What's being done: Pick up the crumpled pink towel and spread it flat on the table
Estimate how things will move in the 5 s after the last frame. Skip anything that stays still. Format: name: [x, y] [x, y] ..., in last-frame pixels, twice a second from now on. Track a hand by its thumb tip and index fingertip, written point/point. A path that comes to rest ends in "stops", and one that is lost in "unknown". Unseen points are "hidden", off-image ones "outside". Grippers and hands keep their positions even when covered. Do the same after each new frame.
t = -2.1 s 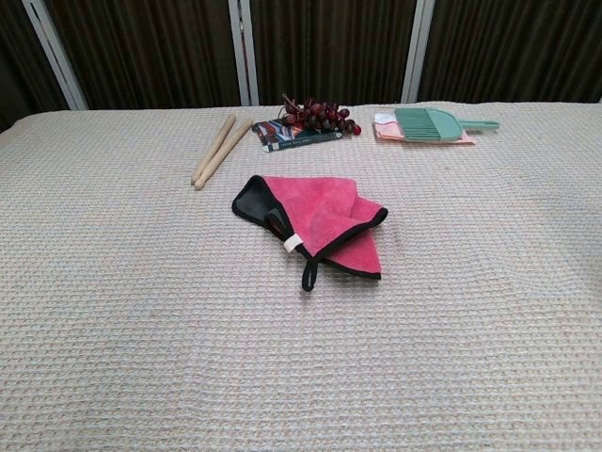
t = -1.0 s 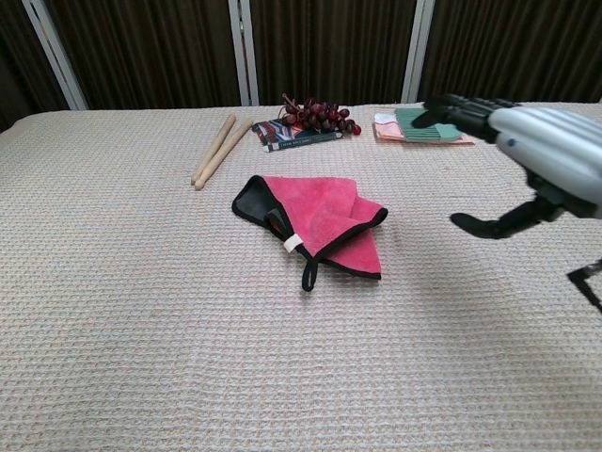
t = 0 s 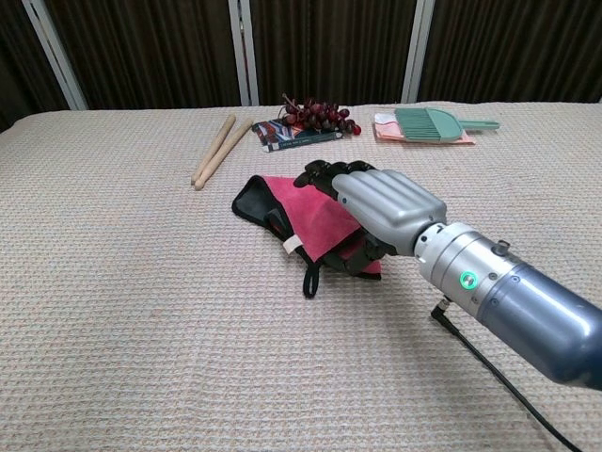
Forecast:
right robot hand: [322, 258]/[294, 185] [317, 263]/[289, 191] [316, 268]/[290, 197] [318, 265]/[294, 192] [328, 260]/[306, 189] [338, 261]/[315, 191] [341, 268]/[312, 196] [321, 264]/[296, 193] [314, 238]/[294, 167] [310, 221]/[298, 147] [311, 216]/[304, 171]

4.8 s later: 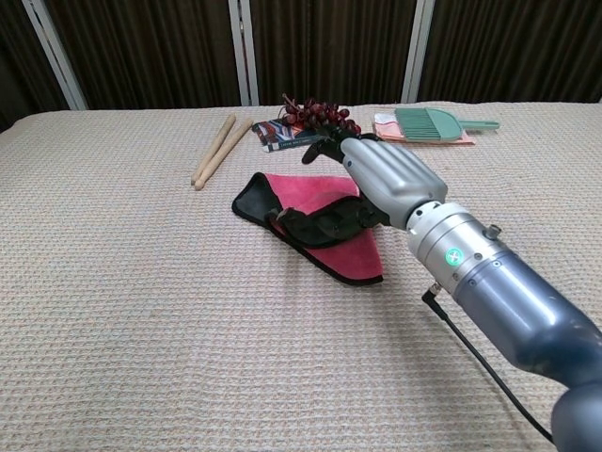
pink towel with black trim: [315, 220] [315, 220] [315, 220] [317, 214] [318, 184] [326, 137] [331, 115] [335, 106] stops
left robot hand: outside outside outside outside outside outside [103, 97]/[103, 19] [141, 101]/[141, 45] [204, 122]/[201, 89] [252, 146]/[247, 123] [263, 151]/[260, 129]
right robot hand: [311, 219]/[304, 162] [310, 212]/[305, 182] [311, 201]/[307, 188] [326, 172]/[321, 158] [346, 90]/[342, 74] outside outside outside outside outside outside

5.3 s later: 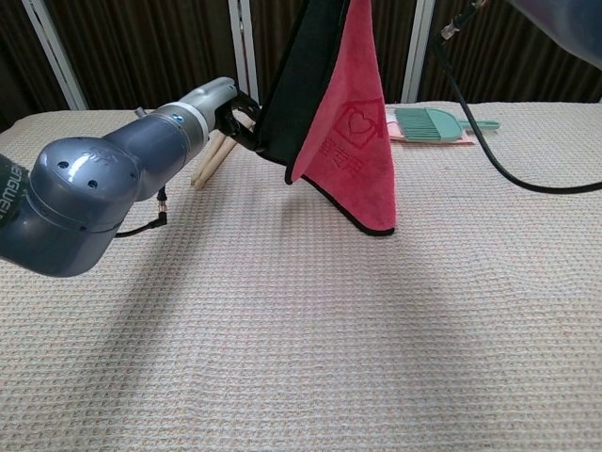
pink towel with black trim: [333, 108] [337, 107] [329, 98] [337, 89] [358, 88] [376, 96] [374, 122] [372, 150] [362, 168] [361, 183] [360, 193]
left robot hand: [264, 148]/[263, 127] [263, 147]/[263, 127] [266, 58]/[266, 46] outside outside outside [294, 53]/[295, 38] [254, 120]/[256, 106] [238, 158]/[239, 144] [240, 179]/[241, 165] [237, 201]/[237, 185]
right robot hand: outside outside outside outside outside outside [462, 23]/[455, 14] [466, 78]/[460, 65] [468, 109]/[463, 96] [474, 124]/[470, 111] [485, 144]/[480, 131]

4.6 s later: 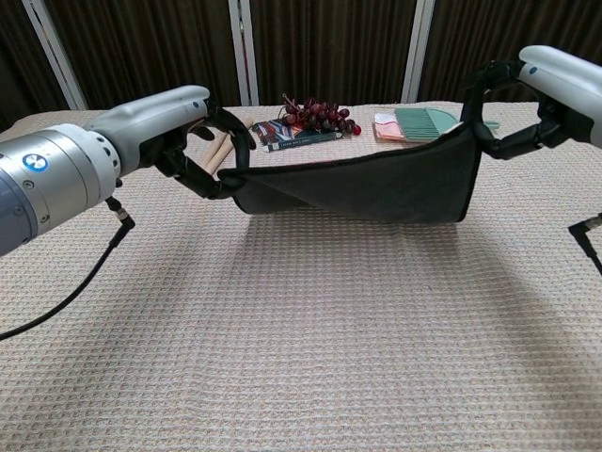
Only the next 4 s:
pink towel with black trim: [361, 186] [360, 194] [359, 204] [357, 217] [355, 230] [353, 241] [354, 270] [355, 276] [355, 276]
left robot hand: [242, 183]/[243, 169] [235, 205]/[236, 189] [229, 225]/[229, 207] [226, 244]/[226, 225] [233, 274]/[233, 257] [239, 307]/[240, 289] [232, 347]/[263, 264] [148, 293]/[188, 187] outside
right robot hand: [475, 126]/[471, 113] [488, 149]/[482, 136] [499, 173]/[492, 159] [503, 202]/[495, 188] [508, 227]/[499, 213] [511, 250]/[502, 237] [503, 287]/[476, 207] [554, 265]/[522, 167] outside

